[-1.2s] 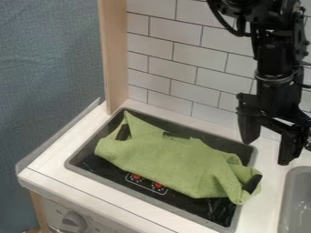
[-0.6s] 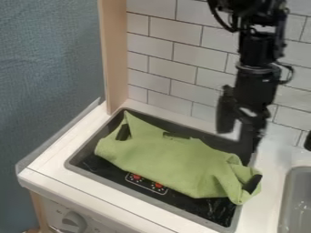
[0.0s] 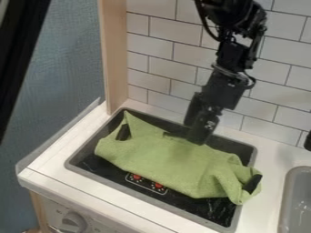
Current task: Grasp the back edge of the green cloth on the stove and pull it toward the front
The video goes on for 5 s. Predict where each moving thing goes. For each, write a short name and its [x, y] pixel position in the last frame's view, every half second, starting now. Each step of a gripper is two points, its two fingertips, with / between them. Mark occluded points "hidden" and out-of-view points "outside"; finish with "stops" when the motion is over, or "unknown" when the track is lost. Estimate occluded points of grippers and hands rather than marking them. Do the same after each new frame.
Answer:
green cloth: [177, 161] [177, 161] [177, 161] [177, 161] [177, 162] [177, 162] [176, 162] [176, 165] [178, 173] [179, 179] [178, 181]
black robot gripper: [189, 127]/[196, 144] [175, 132]/[176, 145] [178, 135]/[179, 146] [180, 138]/[182, 146] [181, 139]/[183, 146] [180, 138]/[181, 143] [178, 136]/[180, 140] [173, 136]/[173, 141] [163, 158]/[164, 162] [160, 175]/[158, 185] [160, 180]/[155, 199]

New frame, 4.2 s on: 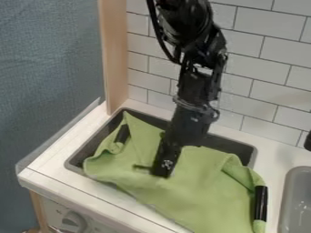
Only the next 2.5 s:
green cloth: [180, 178] [179, 180] [178, 182] stops
black robot gripper: [159, 172]/[160, 177] [160, 177]/[157, 190] [160, 182]/[153, 204] [163, 177]/[154, 204] [165, 168]/[157, 193] [174, 156]/[166, 181]

